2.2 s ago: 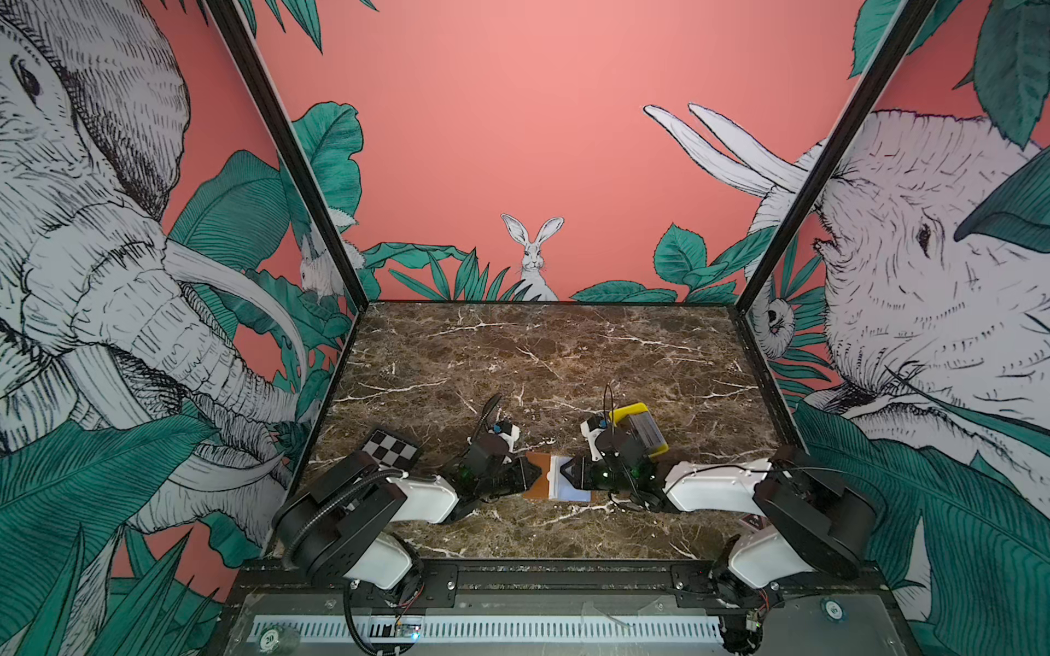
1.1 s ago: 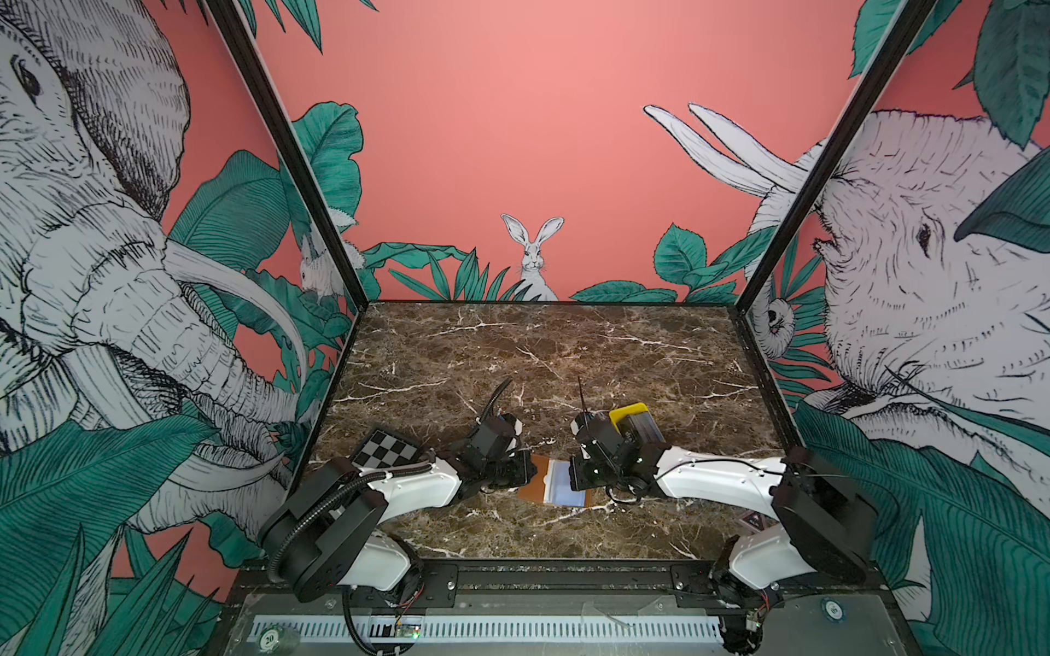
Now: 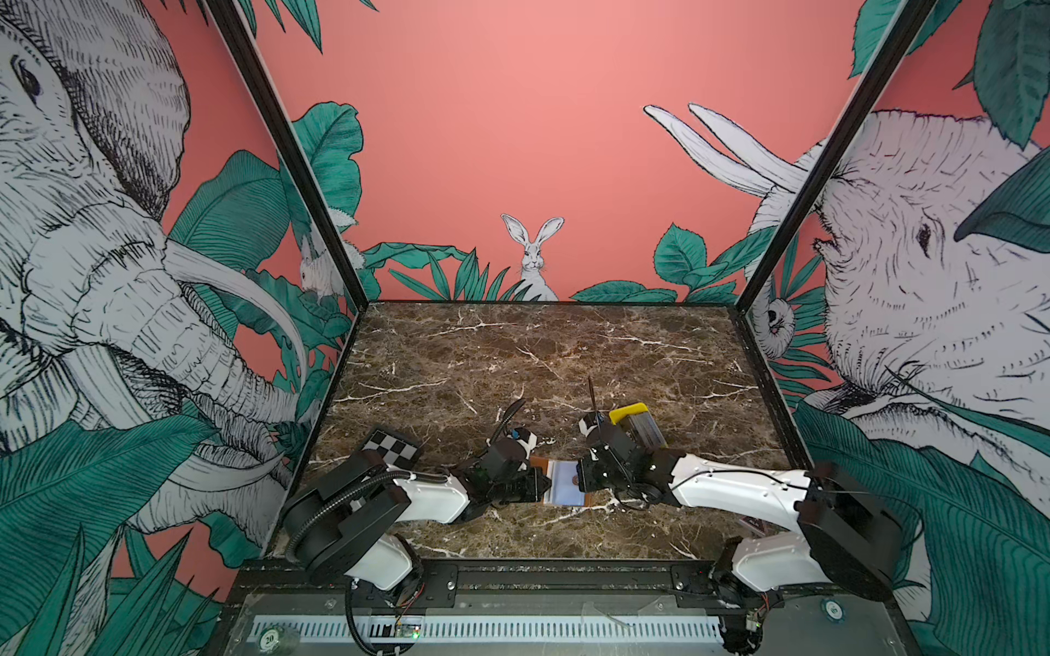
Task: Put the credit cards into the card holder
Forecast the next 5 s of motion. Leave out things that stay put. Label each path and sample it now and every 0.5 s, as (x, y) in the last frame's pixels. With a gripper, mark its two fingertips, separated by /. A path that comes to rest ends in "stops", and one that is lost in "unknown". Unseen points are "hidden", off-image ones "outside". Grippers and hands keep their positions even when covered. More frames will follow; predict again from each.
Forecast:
robot's right gripper: (576, 469)/(578, 469) (582, 486)/(583, 486) (581, 476)/(583, 475) (584, 469)/(588, 468) (581, 484)/(586, 483) (572, 472)/(582, 469) (556, 491)/(565, 488) (591, 481)/(601, 479) (595, 489)/(603, 488) (602, 501)/(611, 498) (607, 505)/(614, 502)

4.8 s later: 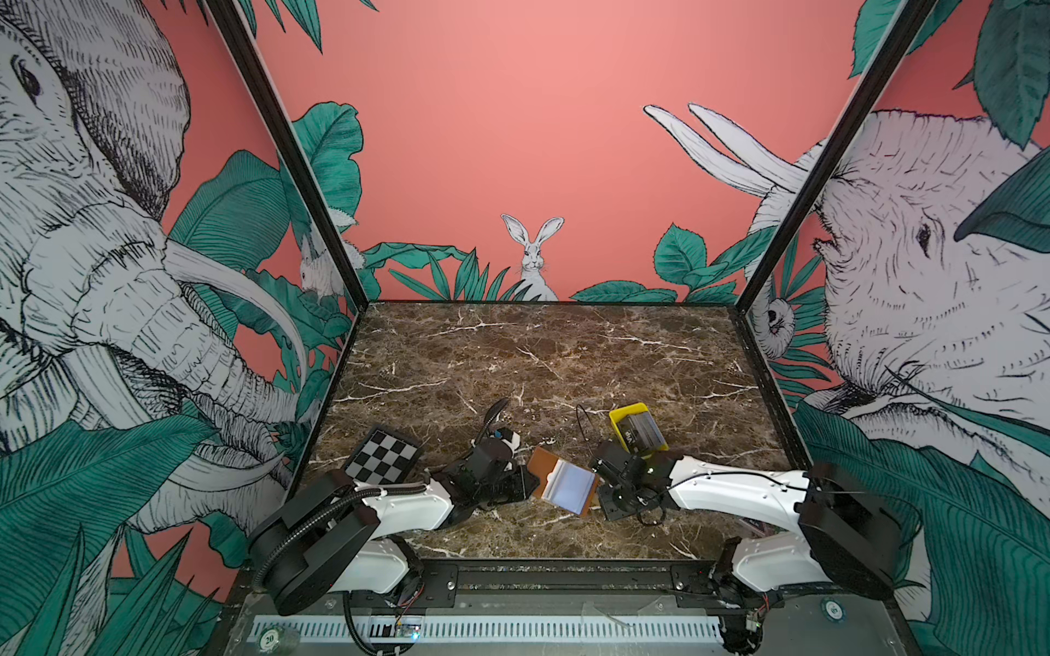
brown leather card holder: (561, 482) (554, 472) (547, 462) (541, 454) stops
robot's left gripper: (535, 484)/(539, 483) (544, 468)/(550, 467) (535, 471)/(542, 470) (538, 463)/(545, 462) (540, 448)/(547, 448) (535, 457)/(543, 458) (528, 461)/(536, 461) (527, 479)/(534, 478) (540, 472)/(548, 472) (550, 430)/(560, 431) (567, 420)/(578, 421)
robot's right gripper: (608, 506)/(615, 503) (601, 499)/(607, 496) (587, 469)/(592, 466) (574, 440)/(585, 434) (556, 447)/(567, 446) (555, 456)/(564, 455) (561, 458)/(570, 458) (565, 451)/(573, 450) (575, 440)/(583, 438) (627, 428)/(639, 427) (649, 427)/(663, 427)

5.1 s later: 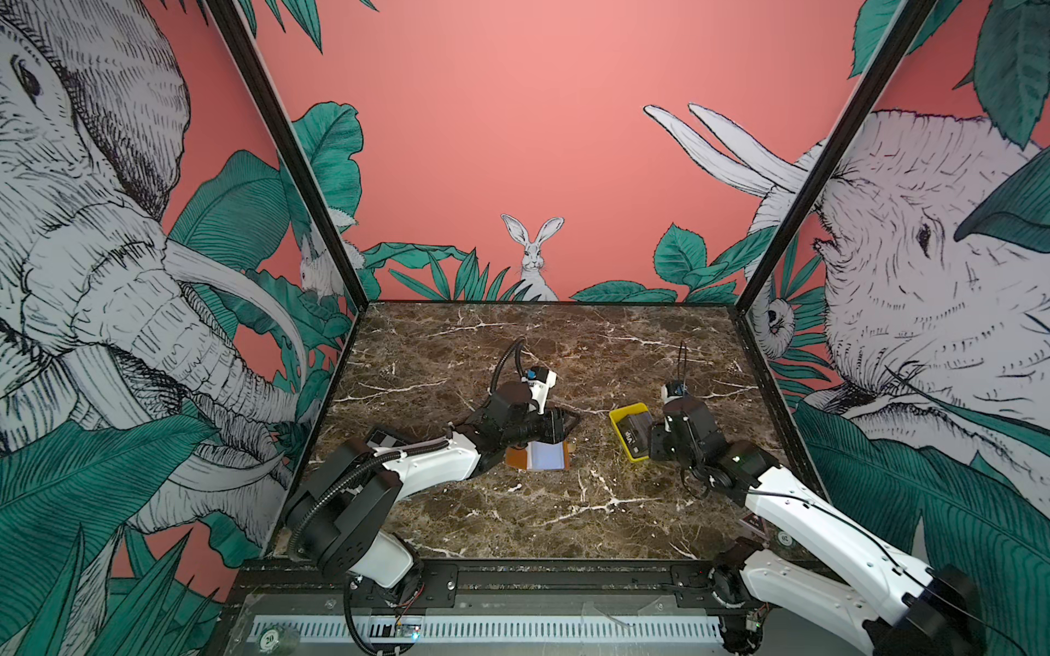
robot's left gripper: (570, 418)/(580, 419) (573, 426)/(583, 426) (577, 420)/(587, 420) (579, 421)/(589, 421) (583, 427)/(592, 427) (585, 427)/(594, 427) (591, 420)/(600, 420) (591, 424)/(600, 424) (595, 418)/(604, 419) (597, 423)/(606, 424) (612, 429)/(619, 430)
robot's right gripper: (649, 429)/(663, 429) (659, 435)/(671, 437) (657, 435)/(665, 437) (648, 440)/(654, 440) (648, 429)/(665, 432) (642, 437)/(661, 443) (630, 444)/(648, 449) (633, 441)/(656, 448) (623, 441)/(647, 448) stops

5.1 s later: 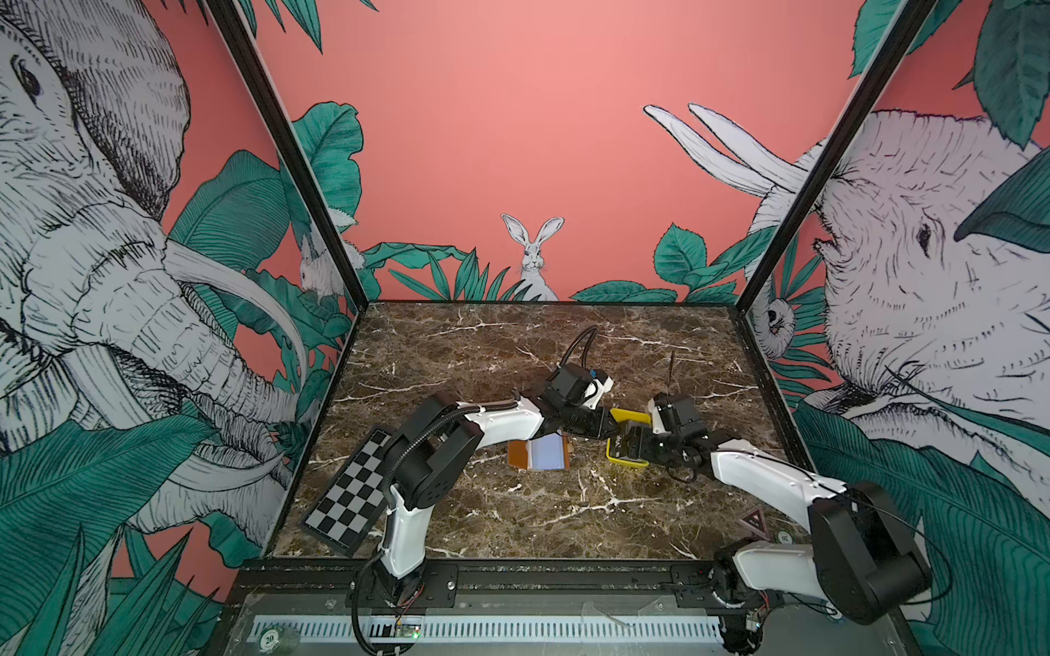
robot's left gripper: (615, 431)/(621, 431) (618, 437)/(622, 437) (619, 437)/(623, 437) (621, 438)/(623, 438) (621, 438)/(623, 438) (624, 440)/(626, 441) (626, 439)/(629, 440) (626, 439)/(629, 440) (627, 439)/(629, 439) (614, 430)/(618, 430) (593, 425)/(598, 424)
robot's right gripper: (623, 444)/(648, 451) (624, 444)/(649, 450) (626, 443)/(652, 448) (618, 448)/(644, 452) (624, 449)/(650, 453) (629, 446)/(654, 450) (633, 441)/(645, 444) (630, 445)/(636, 447) (630, 445)/(632, 445) (637, 438)/(638, 439) (626, 431)/(627, 432)

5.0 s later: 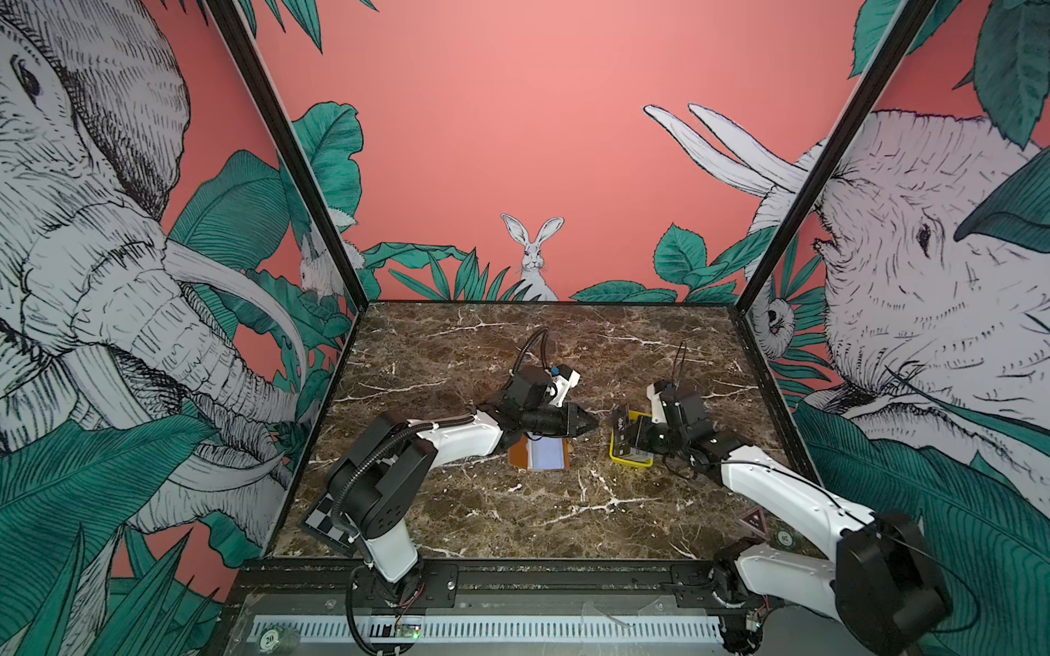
black credit card: (620, 426) (612, 412) (613, 404) (610, 394) (603, 388) (596, 386) (593, 385) (578, 393) (552, 409) (540, 426) (532, 437)
robot's left gripper: (593, 425)/(598, 424) (595, 412)/(599, 411) (588, 416)/(593, 415) (579, 405)/(584, 401) (582, 395)/(585, 390) (585, 390)/(586, 386) (586, 387)/(586, 386) (571, 389)/(571, 389) (542, 421)/(542, 421) (531, 437)/(531, 437) (525, 436)/(525, 436)
robot's right gripper: (626, 431)/(627, 432) (616, 420)/(617, 421) (618, 411)/(620, 412) (617, 405)/(618, 406) (610, 396)/(611, 397) (604, 391)/(605, 392) (603, 395)/(603, 395) (598, 413)/(600, 414) (575, 449)/(580, 449) (570, 457)/(575, 458) (566, 461)/(571, 461)

